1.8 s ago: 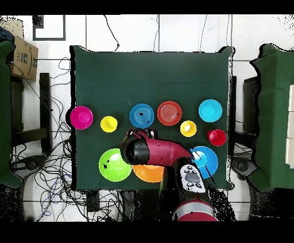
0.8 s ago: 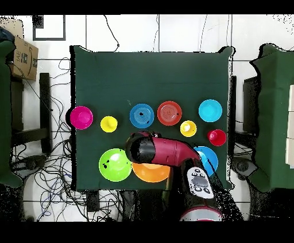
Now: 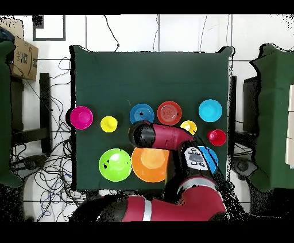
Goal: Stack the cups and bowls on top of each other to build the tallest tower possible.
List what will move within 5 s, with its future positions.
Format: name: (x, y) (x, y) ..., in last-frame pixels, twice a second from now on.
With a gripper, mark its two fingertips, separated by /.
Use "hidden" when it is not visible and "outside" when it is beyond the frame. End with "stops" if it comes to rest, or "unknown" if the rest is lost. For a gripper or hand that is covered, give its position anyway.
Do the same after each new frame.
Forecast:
red bowl: (170, 113) (170, 113) (170, 113) (174, 109) (176, 107) (176, 107) (176, 107) (176, 107) (176, 107) (176, 107) (174, 110)
gripper: (143, 126)/(152, 125) (147, 123)/(156, 124) (148, 120)/(157, 120) (154, 116)/(162, 117) (156, 116)/(164, 117) (156, 111)/(165, 112) (153, 106)/(162, 106) (155, 106)/(164, 106) (160, 110)/(169, 111) (159, 113)/(167, 113) (157, 113)/(165, 113)

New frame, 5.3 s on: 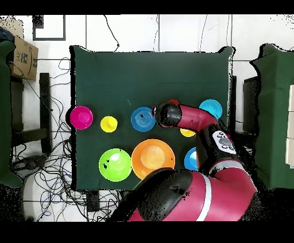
red bowl: (172, 111) (176, 109) (177, 109) (181, 110) (181, 110) (181, 110) (181, 110) hidden (177, 110) (176, 110) (175, 111)
gripper: (158, 109)/(166, 110) (162, 105)/(170, 105) (164, 102)/(172, 103) (164, 104)/(172, 105) (168, 100)/(177, 100) (169, 100)/(178, 100) (169, 104)/(177, 104) (171, 109)/(179, 109) (170, 114)/(178, 114) (170, 114)/(178, 114) (169, 117)/(178, 116)

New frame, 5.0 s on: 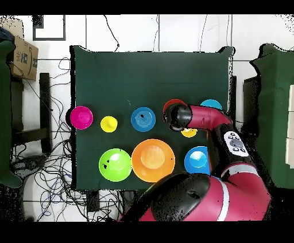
red bowl: (175, 111) (174, 112) (174, 112) (174, 112) (174, 112) (174, 112) (172, 114) (170, 115) (170, 115) (172, 113) (181, 108)
small dark blue bowl: (143, 119) (143, 119) (143, 119) (143, 119) (143, 119) (144, 119) (147, 120) (149, 120) (149, 120) (149, 120) (135, 123)
gripper: (169, 117)/(178, 116) (169, 119)/(178, 119) (170, 118)/(178, 118) (166, 118)/(175, 118) (161, 117)/(170, 116) (158, 116)/(167, 116) (157, 119)/(165, 118) (158, 118)/(166, 117) (158, 118)/(166, 117) (160, 117)/(165, 116) (169, 107)/(169, 107)

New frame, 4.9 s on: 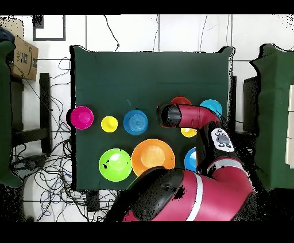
red bowl: (181, 108) (181, 108) (180, 108) (175, 108) (162, 109) (152, 113) (144, 120) (138, 128) (135, 132) (136, 132) (137, 128)
gripper: (169, 107)/(169, 107) (169, 106)/(169, 106) (169, 107)/(169, 107) (163, 109)/(163, 109) (149, 108)/(149, 108) (141, 110)/(141, 110) (133, 117)/(133, 117) (126, 126)/(126, 126) (123, 128)/(123, 128) (125, 128)/(125, 128) (127, 126)/(127, 126)

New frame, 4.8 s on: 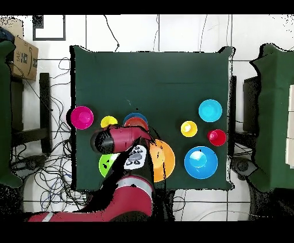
red bowl: (136, 129) (138, 127) (140, 126) (139, 125) (137, 125) (135, 126) (135, 126) (135, 126) (133, 123) (131, 121) (131, 122)
gripper: (126, 127)/(126, 127) (128, 125)/(128, 125) (130, 123)/(130, 123) (130, 121)/(130, 121) (127, 121)/(127, 121) (124, 120)/(124, 120) (124, 120)/(124, 120) (124, 120)/(124, 120) (124, 120)/(124, 120) (120, 120)/(129, 121) (120, 120)/(129, 121)

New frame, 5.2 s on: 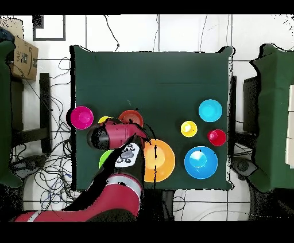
gripper: (120, 120)/(129, 121) (120, 120)/(128, 121) (120, 120)/(129, 121) (119, 115)/(127, 118) (118, 112)/(127, 115) (119, 112)/(128, 115) (113, 112)/(122, 115) (103, 111)/(112, 113) (97, 111)/(106, 113) (98, 114)/(107, 116) (100, 117)/(108, 118)

